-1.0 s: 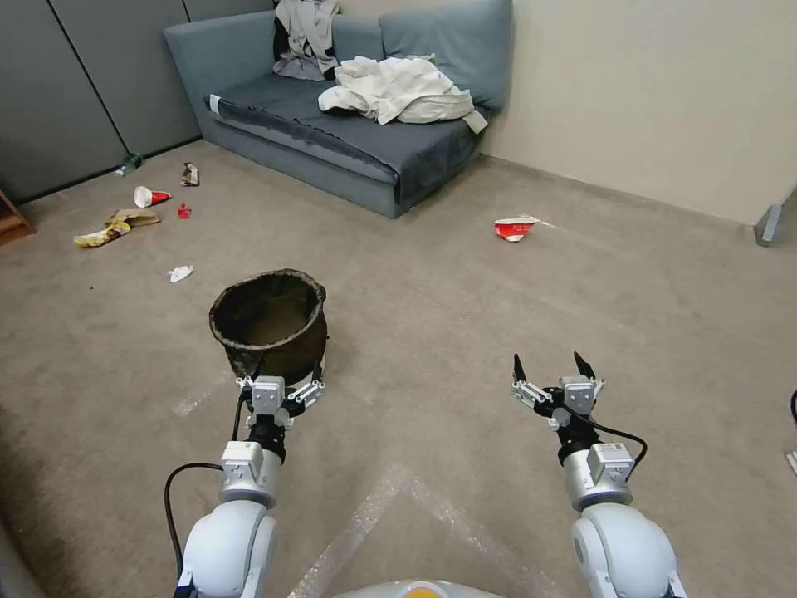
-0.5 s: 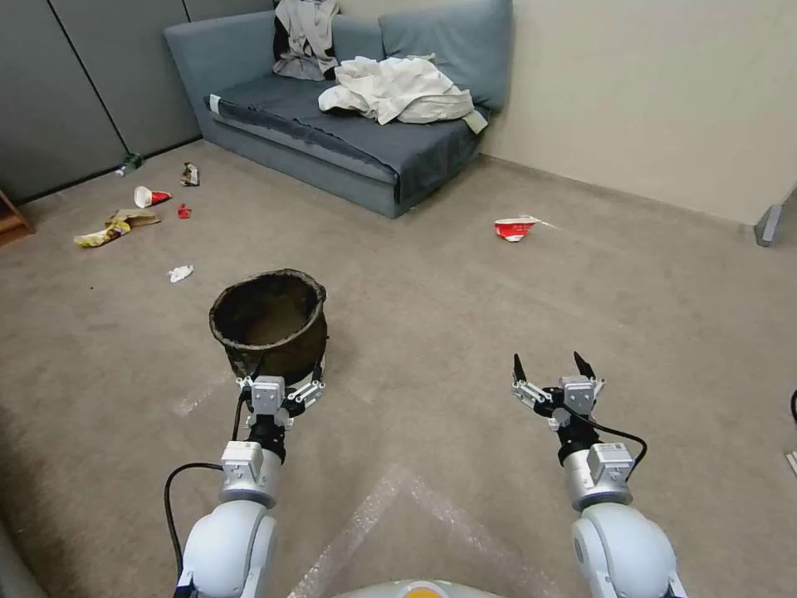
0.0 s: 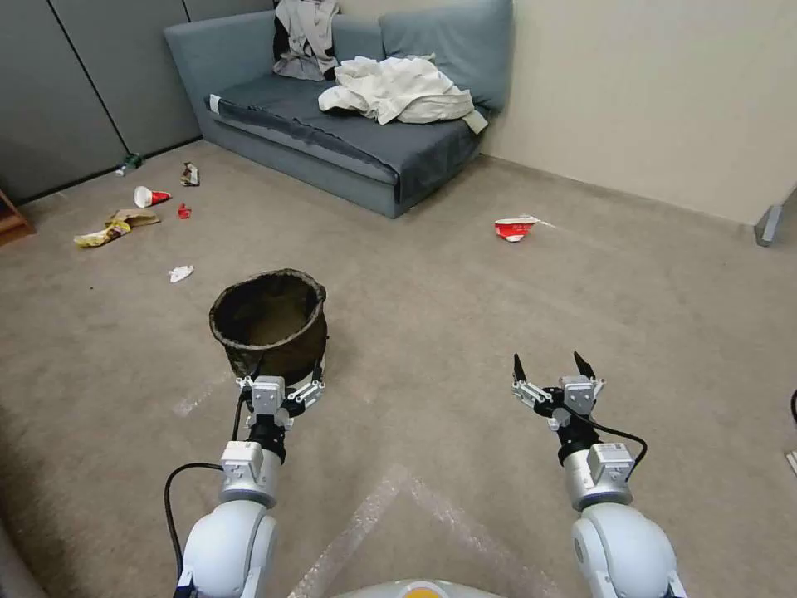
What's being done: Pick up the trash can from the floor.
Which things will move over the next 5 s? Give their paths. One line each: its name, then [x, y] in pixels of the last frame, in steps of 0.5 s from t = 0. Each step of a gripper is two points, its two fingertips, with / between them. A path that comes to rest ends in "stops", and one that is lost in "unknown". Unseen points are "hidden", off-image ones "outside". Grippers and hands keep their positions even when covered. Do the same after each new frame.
trash can with black liner: [270, 331] [270, 331] [270, 331] [282, 329] [294, 327] [329, 320] [355, 316] [355, 321] [354, 333] [350, 350] [345, 375]
robot's left gripper: [264, 353]/[321, 356] [264, 353]/[321, 356] [220, 344]/[289, 346] [168, 345]/[253, 343] [173, 350]/[256, 348] [176, 350]/[259, 349] [175, 346]/[259, 344] [175, 345]/[260, 344] [173, 344]/[258, 342] [166, 344]/[251, 340] [162, 347]/[247, 342]
robot's right gripper: [575, 349]/[516, 351] [575, 349]/[516, 351] [604, 342]/[536, 339] [614, 343]/[543, 338] [613, 346]/[542, 340] [613, 348]/[543, 341] [613, 348]/[542, 342] [611, 349]/[540, 342] [608, 349]/[538, 343] [603, 349]/[533, 343] [602, 346]/[533, 341]

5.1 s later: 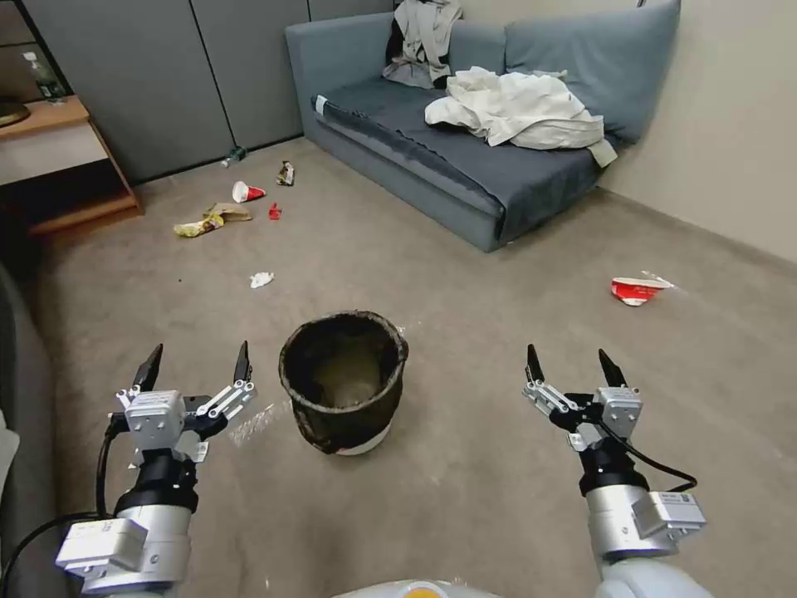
trash can with black liner: [344, 380] [341, 405] [341, 405] [341, 405] [341, 405] [341, 405] [344, 401] [347, 390] [359, 380] stops
robot's left gripper: [163, 346]/[247, 342] [188, 354]/[261, 348] [212, 363]/[273, 357] [239, 378]/[292, 368] [255, 391]/[304, 379] [270, 393]/[306, 383] [290, 391]/[297, 389] [289, 384]/[291, 383] [297, 351]/[300, 350] stops
robot's right gripper: [602, 346]/[533, 341] [600, 345]/[531, 341] [597, 356]/[528, 353] [589, 359]/[522, 358] [594, 362]/[526, 359] [594, 362]/[525, 360] [594, 362]/[525, 360] [594, 361]/[525, 359] [592, 358]/[524, 356] [595, 354]/[527, 351] [598, 354]/[529, 350]

